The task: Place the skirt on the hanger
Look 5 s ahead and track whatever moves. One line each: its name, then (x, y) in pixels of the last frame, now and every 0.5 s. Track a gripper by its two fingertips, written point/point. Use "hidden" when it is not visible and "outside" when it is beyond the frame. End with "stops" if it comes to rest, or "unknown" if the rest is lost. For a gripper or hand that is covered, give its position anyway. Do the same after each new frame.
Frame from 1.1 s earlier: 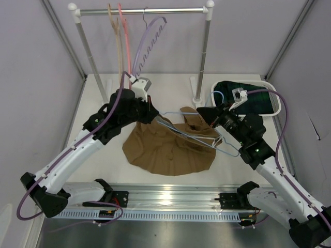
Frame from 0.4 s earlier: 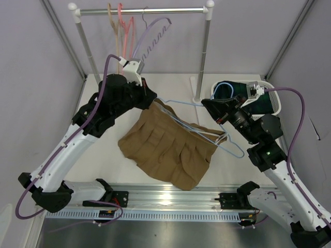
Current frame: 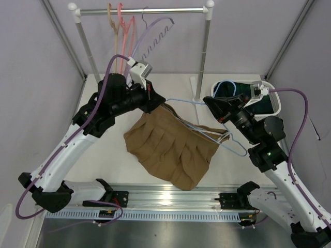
brown pleated skirt: (174, 146) (178, 147) (186, 147) (190, 151) (188, 150) (184, 148) (180, 148) stops
light blue wire hanger: (208, 117) (211, 118) (217, 118) (215, 115) (209, 109) (203, 104) (197, 100) (194, 100) (193, 100) (190, 98) (188, 97)
robot's left gripper: (165, 99)/(165, 99) (166, 100)/(167, 100) (165, 92)/(165, 92) (168, 91)/(168, 91) (169, 92)/(171, 93) (151, 77)/(160, 83) (160, 64)/(170, 83) (178, 79)/(182, 93) (177, 91)/(178, 98) (173, 86)/(175, 100) (170, 76)/(172, 94)
robot's right gripper: (204, 98)/(205, 97) (207, 98)/(207, 97) (214, 93)/(214, 93) (210, 91)/(210, 91) (198, 84)/(199, 84) (195, 80)/(195, 79) (191, 76)/(191, 76) (191, 76)/(191, 76) (188, 77)/(188, 77) (186, 76)/(186, 76) (185, 77)/(185, 77)

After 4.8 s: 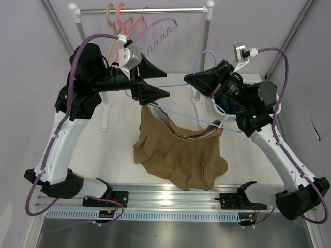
brown pleated skirt: (179, 149) (181, 149) (181, 146) (178, 138) (168, 122) (162, 99) (170, 85) (177, 85) (177, 92) stops
light blue wire hanger: (188, 97) (187, 96) (183, 93) (175, 85) (160, 70) (158, 54) (170, 42) (179, 41) (184, 50) stops
robot's left gripper: (167, 75)/(170, 93) (178, 83)/(179, 90) (177, 93)/(177, 93) (167, 85)/(167, 85) (152, 72)/(152, 72) (152, 50)/(152, 50) (167, 34)/(167, 34) (180, 35)/(180, 35) (185, 49)/(185, 49) (173, 48)/(188, 50) (149, 67)/(165, 73)
robot's right gripper: (185, 77)/(185, 76) (184, 76)/(184, 76) (182, 77)/(182, 77) (190, 68)/(199, 64) (208, 61)/(222, 62) (213, 65)/(228, 67) (214, 67)/(229, 69) (215, 69)/(230, 71) (214, 74)/(229, 76) (214, 76)/(229, 78) (215, 86)/(233, 89)

